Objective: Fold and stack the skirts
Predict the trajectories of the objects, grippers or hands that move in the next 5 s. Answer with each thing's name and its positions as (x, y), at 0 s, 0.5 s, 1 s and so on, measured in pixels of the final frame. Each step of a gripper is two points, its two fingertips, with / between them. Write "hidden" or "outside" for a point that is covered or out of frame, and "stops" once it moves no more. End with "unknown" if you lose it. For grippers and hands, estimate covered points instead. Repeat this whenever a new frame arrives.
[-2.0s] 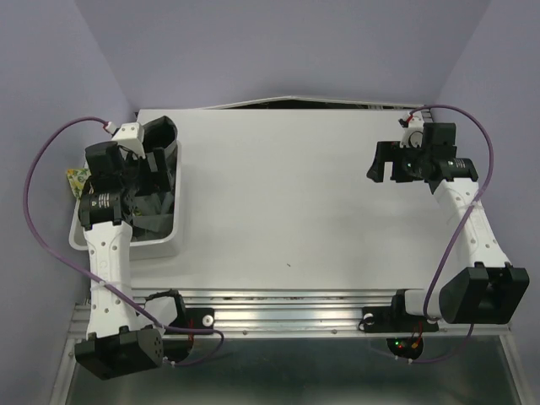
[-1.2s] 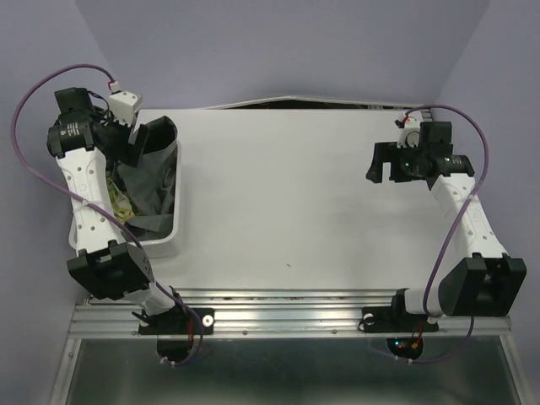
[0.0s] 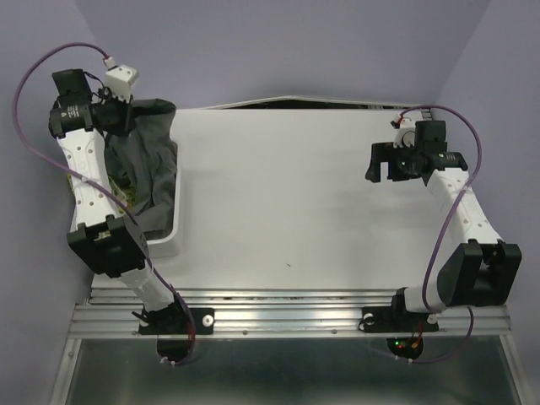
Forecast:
grey pleated skirt: (142, 162) (128, 84) (248, 93) (289, 151) (301, 189) stops
robot's left gripper: (135, 124)/(135, 124) (93, 27)/(93, 27) (240, 36)/(240, 36) (301, 127)/(301, 127) (291, 150)/(298, 181) (296, 160)/(302, 182) (307, 160)/(312, 181) (272, 141)/(287, 154) (264, 168)/(279, 174) (261, 176)/(277, 182) (258, 174)/(275, 181)
robot's right gripper: (366, 176)/(392, 173) (368, 169)/(394, 168) (398, 139)/(427, 143) (406, 140)/(432, 143) (394, 158)/(416, 157) (359, 198)/(371, 199) (356, 201)/(366, 202) (332, 230)/(339, 221) (329, 232)/(336, 221) (351, 211)/(361, 204) (351, 221)/(354, 219)

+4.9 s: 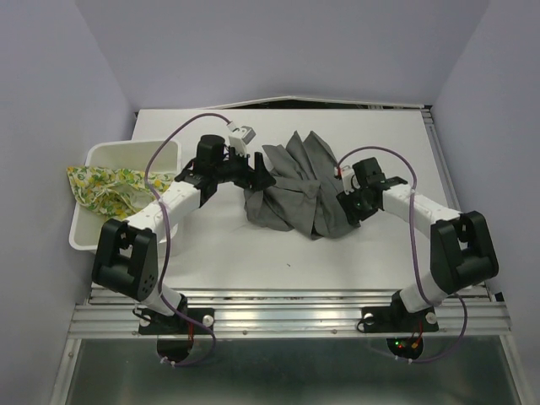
grey pleated skirt: (301, 189) (297, 182) (316, 176) (351, 151) (323, 117) (331, 133) (327, 126) (328, 126) (332, 131) (326, 127) (325, 119)
robot's left gripper: (259, 175)/(276, 181) (254, 168)/(270, 182) (252, 160)/(262, 185) (266, 156)/(275, 182) (262, 117)/(276, 142) (274, 136)/(284, 159) (298, 167)/(306, 186) (276, 149)/(291, 164) (285, 141)/(297, 155) (285, 137)/(285, 137) (285, 94)/(285, 94)
robot's right gripper: (349, 221)/(358, 216) (346, 198)/(346, 198) (348, 122)/(348, 122) (352, 68)/(352, 68) (353, 46)/(353, 46) (353, 45)/(353, 45) (354, 45)/(354, 45) (352, 46)/(352, 46) (350, 48)/(350, 48) (377, 37)/(377, 37) (388, 53)/(388, 53)

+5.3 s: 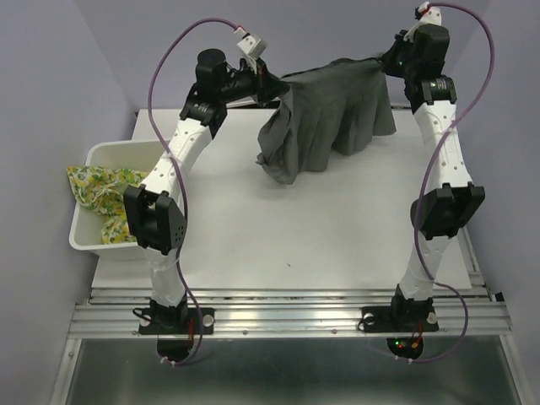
grey pleated skirt: (325, 114) (307, 133) (304, 177) (304, 177) (304, 177) (308, 172) (310, 169) (310, 168) (309, 167) (308, 166) (303, 175)
robot's left gripper: (286, 83)/(286, 83) (275, 162)/(276, 164) (252, 142)/(270, 160) (217, 151)/(236, 157) (216, 143)/(237, 148) (215, 177)/(233, 181) (224, 189)/(236, 191) (222, 190)/(234, 192) (228, 196)/(235, 196) (226, 177)/(226, 177) (201, 146)/(225, 156)
robot's right gripper: (388, 55)/(388, 55) (379, 150)/(393, 147) (344, 176)/(363, 161) (288, 235)/(296, 219) (278, 243)/(286, 229) (297, 225)/(299, 223) (304, 210)/(306, 208) (308, 203)/(310, 201) (311, 198)/(313, 196) (326, 186)/(329, 185) (290, 223)/(296, 213)

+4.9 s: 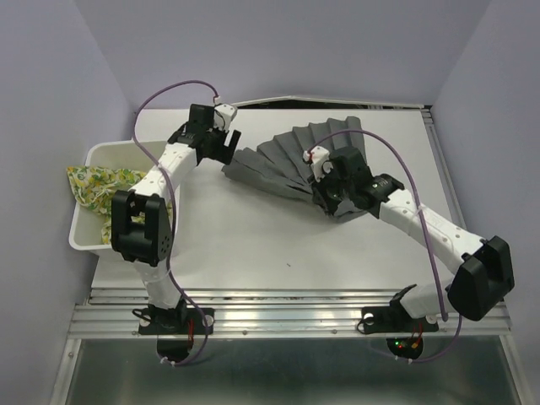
grey pleated skirt: (305, 168) (299, 192) (300, 191) (308, 187) stops
robot's left gripper: (205, 146)/(229, 156) (213, 140)/(232, 162) (266, 206)/(268, 222) (286, 224)/(287, 235) (292, 168)/(300, 194) (236, 203)/(241, 226) (238, 199)/(242, 222) (236, 202)/(240, 225) (234, 202)/(238, 225) (232, 203)/(233, 226) (241, 211)/(239, 225)
robot's right gripper: (312, 200)/(314, 199) (323, 196)/(340, 175) (361, 203)/(375, 194) (369, 183)/(369, 183) (364, 162)/(384, 147) (339, 260)/(345, 239) (340, 256)/(347, 239) (335, 254)/(342, 235) (340, 251)/(349, 231) (335, 246)/(335, 243) (332, 245)/(333, 244)

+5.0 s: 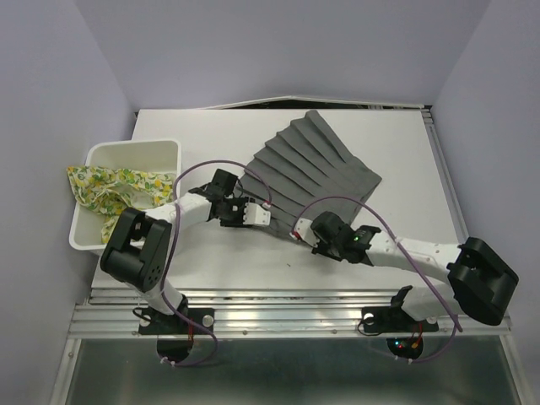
grey pleated skirt: (310, 187) (306, 187) (291, 192) (293, 189) (298, 186) (301, 186) (303, 186) (304, 186) (303, 192) (301, 201) (300, 202)
robot's left gripper: (241, 212)/(240, 222) (233, 207)/(233, 207) (233, 168)/(233, 168) (265, 140)/(265, 140) (284, 133)/(284, 133) (297, 134)/(297, 134) (307, 126)/(314, 136) (282, 101)/(301, 117) (258, 161)/(271, 170) (258, 163)/(269, 176) (284, 223)/(285, 245)
robot's right gripper: (332, 245)/(333, 244) (321, 253)/(321, 252) (310, 244)/(311, 242) (336, 222)/(337, 221) (346, 220)/(347, 219) (345, 224)/(346, 223) (342, 229)/(348, 226) (348, 199)/(362, 197) (342, 212)/(346, 212) (325, 233)/(331, 239) (331, 212)/(339, 215)

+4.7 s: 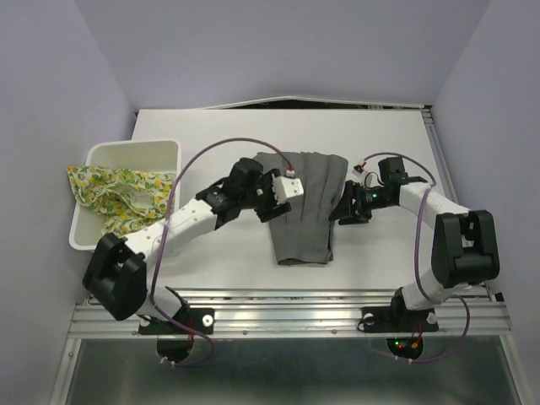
grey pleated skirt: (301, 202) (300, 202) (298, 202) (298, 201) (301, 205) (307, 216) (308, 220) stops
robot's left gripper: (275, 189)/(282, 209) (295, 237)/(295, 259) (304, 251)/(301, 268) (308, 252)/(308, 255) (306, 255)/(306, 255) (311, 258)/(311, 258) (308, 210)/(308, 210) (314, 188)/(314, 188) (314, 189)/(314, 189) (316, 188)/(316, 188) (318, 171)/(315, 191)
robot's right gripper: (329, 219)/(338, 223) (323, 203)/(329, 204) (320, 213)/(325, 215) (320, 212)/(325, 214) (318, 198)/(326, 200) (311, 163)/(322, 162) (301, 194)/(304, 193) (300, 198)/(302, 198) stops

